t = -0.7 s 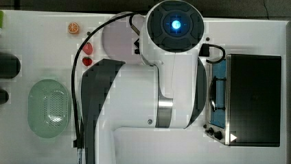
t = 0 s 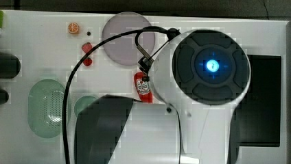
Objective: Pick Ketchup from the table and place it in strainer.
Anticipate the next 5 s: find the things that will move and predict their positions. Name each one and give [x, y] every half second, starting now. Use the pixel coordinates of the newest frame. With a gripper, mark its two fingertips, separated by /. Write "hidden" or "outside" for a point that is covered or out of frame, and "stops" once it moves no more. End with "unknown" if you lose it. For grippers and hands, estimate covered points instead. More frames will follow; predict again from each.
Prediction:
red ketchup bottle: [144, 89] [144, 89] [144, 89] hidden hidden [144, 89] hidden hidden hidden [62, 104] [49, 107]
gripper: [173, 95]/[149, 71] [167, 82]/[142, 76] [161, 81]/[139, 85] [157, 86]/[137, 92] [155, 88]/[137, 93] [151, 92]/[138, 96] [152, 94]/[139, 98] [153, 91]/[136, 96] [104, 93]/[86, 96] [60, 106]/[42, 107] [51, 113]/[33, 112]

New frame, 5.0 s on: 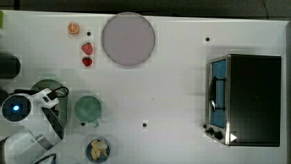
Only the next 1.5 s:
gripper: [52, 114]/[32, 112] [61, 110]/[40, 105] [68, 91]/[42, 78] [118, 105]/[95, 80]

